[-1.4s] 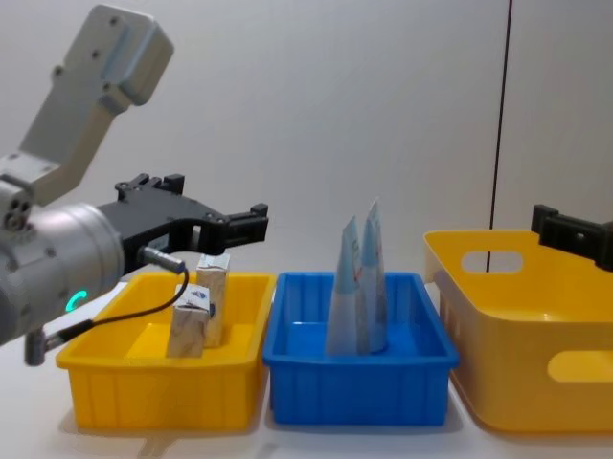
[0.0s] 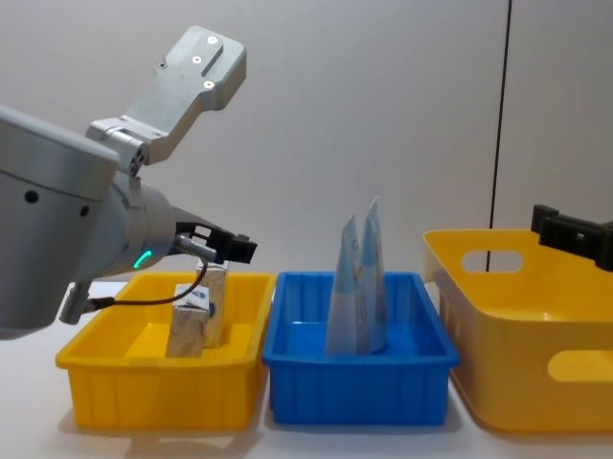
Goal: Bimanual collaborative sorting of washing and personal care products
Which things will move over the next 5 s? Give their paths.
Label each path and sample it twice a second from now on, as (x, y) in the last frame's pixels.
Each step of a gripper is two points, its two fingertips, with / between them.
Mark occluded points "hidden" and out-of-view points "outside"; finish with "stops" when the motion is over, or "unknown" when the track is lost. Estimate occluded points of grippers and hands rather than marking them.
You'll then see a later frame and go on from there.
white leaf-patterned soap box: (188, 328) (188, 328) (188, 328) (188, 328) (188, 328) (188, 328) (188, 328) (187, 328) (184, 329) (182, 330) (168, 312)
left gripper: (249, 251)/(163, 222) (255, 271)/(167, 244) (258, 283)/(168, 261) (261, 296)/(170, 278) (259, 309)/(169, 294) (255, 316)/(164, 302) (244, 319)/(157, 305) (233, 321)/(159, 309) (223, 324)/(165, 313) (213, 326)/(171, 318) (198, 307)/(160, 297)

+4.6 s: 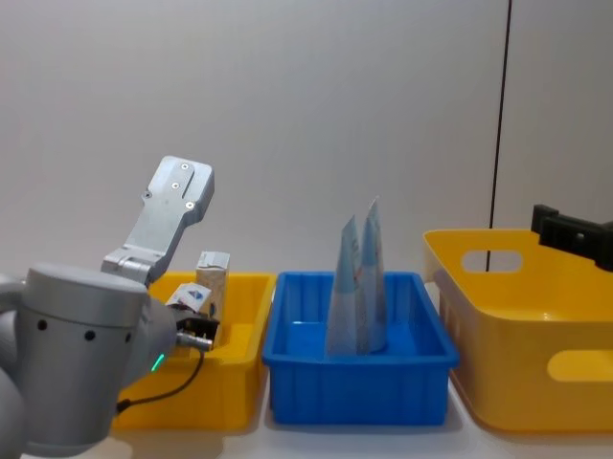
white leaf-patterned soap box: (182, 330) (165, 308) (151, 272) (154, 192) (182, 143) (219, 121) (255, 100) (277, 112) (290, 148) (302, 184) (304, 202)
left gripper: (211, 327)/(172, 318) (195, 303)/(157, 292) (180, 266)/(145, 252) (175, 184)/(148, 166) (195, 129)/(168, 111) (225, 104)/(196, 85) (254, 80)/(224, 59) (271, 91)/(244, 68) (281, 127)/(258, 100) (291, 163)/(272, 132) (292, 182)/(276, 147)

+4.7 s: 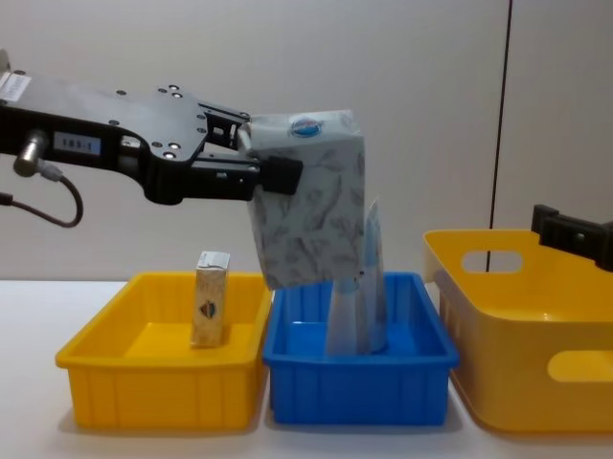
right gripper: (539, 218)/(611, 207) (539, 218)/(611, 207) (539, 218)/(611, 207) (534, 201)/(611, 190) (519, 185)/(598, 172) (484, 177)/(550, 158) (457, 178)/(504, 152) (447, 197)/(469, 162) (433, 220)/(434, 175) (405, 241)/(394, 188) (378, 262)/(355, 201)

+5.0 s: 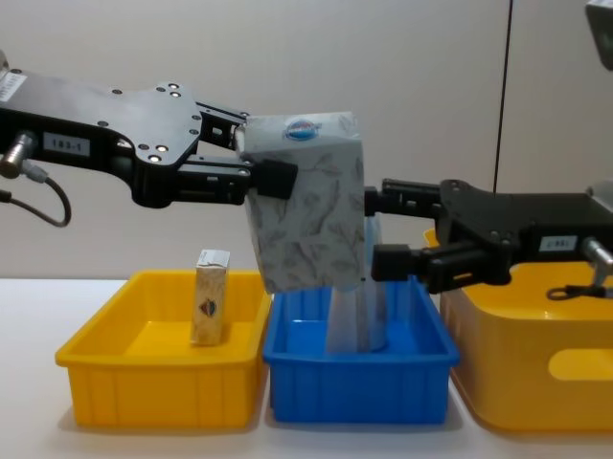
white leaf-patterned soap box: (305, 201) (305, 202) (305, 204) (305, 206) (335, 192) (366, 178) (412, 171) (464, 182) (506, 191) (532, 196) (546, 201)
left gripper: (291, 181)/(277, 145) (291, 181)/(277, 146) (291, 181)/(277, 146) (291, 182)/(277, 146) (291, 190)/(280, 140) (291, 199)/(283, 134) (291, 205)/(284, 130) stops
right gripper: (378, 262)/(355, 201) (354, 256)/(340, 203) (330, 251)/(324, 205) (306, 245)/(308, 208) (334, 230)/(337, 194) (363, 215)/(366, 181) (406, 208)/(411, 175) (458, 214)/(470, 185) (499, 219)/(517, 194) (524, 221)/(548, 199) (537, 222)/(566, 204)

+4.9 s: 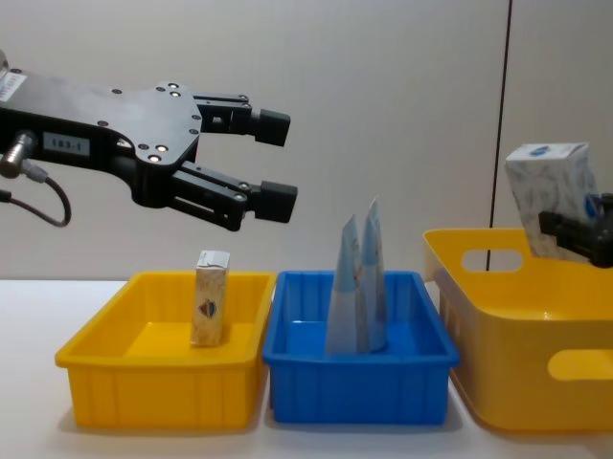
white leaf-patterned soap box: (554, 201) (518, 200) (491, 199) (500, 197) (512, 216) (505, 295) (485, 306) (497, 324) (502, 331) (502, 331) hidden
right gripper: (544, 223)/(573, 204) (508, 220)/(539, 205) (480, 216)/(513, 205) (489, 213)/(522, 205) (497, 212)/(533, 205) (481, 205)/(539, 193) (461, 188)/(533, 174) (437, 180)/(512, 167) (407, 193)/(484, 181) (383, 222)/(461, 209) (359, 238)/(437, 224)

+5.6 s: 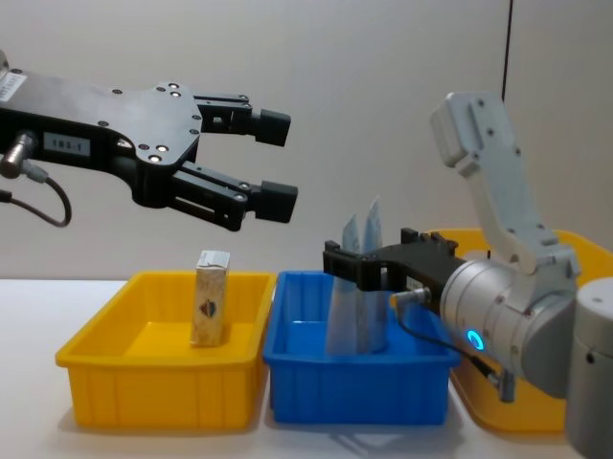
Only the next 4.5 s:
white and light blue tube: (347, 297) (347, 297) (347, 297) (346, 297) (342, 297) (340, 294) (344, 284) (338, 239) (346, 180) (398, 128)
right gripper: (330, 251)/(408, 238) (319, 253)/(395, 239) (306, 251)/(379, 233) (308, 253)/(363, 239) (321, 250)/(347, 243) (328, 246)/(340, 243) (332, 235)/(343, 232) (330, 188)/(341, 185) (346, 123)/(356, 120) (405, 66)/(414, 62)

